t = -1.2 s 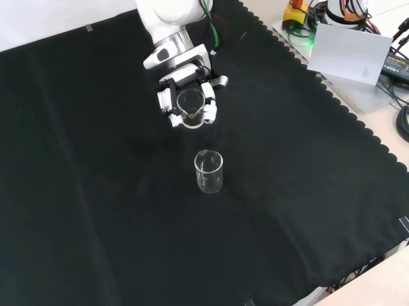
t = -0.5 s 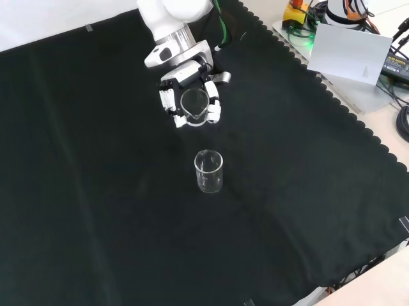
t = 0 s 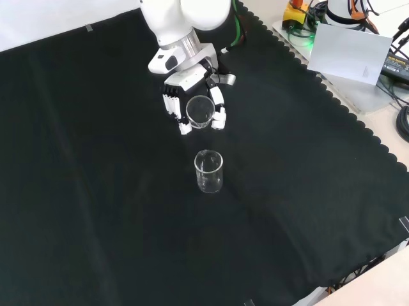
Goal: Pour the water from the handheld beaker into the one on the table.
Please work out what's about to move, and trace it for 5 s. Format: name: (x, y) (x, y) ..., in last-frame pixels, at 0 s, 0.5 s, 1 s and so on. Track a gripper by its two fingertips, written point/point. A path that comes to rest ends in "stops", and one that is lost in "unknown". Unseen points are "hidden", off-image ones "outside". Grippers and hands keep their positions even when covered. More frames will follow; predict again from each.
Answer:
clear glass beaker: (200, 112) (204, 120) (204, 126) (206, 130) (206, 130) stops
white and black robot gripper: (186, 130)/(219, 126) (189, 138)/(220, 133) (189, 144)/(222, 139) (191, 147)/(223, 142) stops

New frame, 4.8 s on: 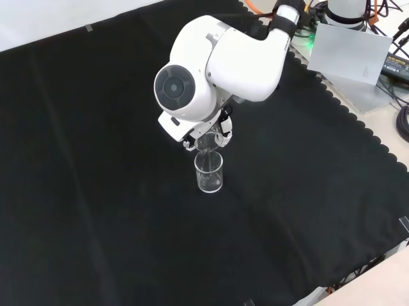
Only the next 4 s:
clear glass beaker: (207, 134) (206, 133) (206, 133) (206, 133) (208, 133) (211, 134) (210, 131) (208, 128) (205, 124)
white and black robot gripper: (190, 148)/(223, 143) (189, 147)/(222, 142) (190, 146)/(222, 141) (189, 146)/(222, 141) (191, 146)/(224, 142) (193, 148)/(227, 144) (193, 145)/(226, 142) (193, 142)/(225, 138) (193, 138)/(223, 135)

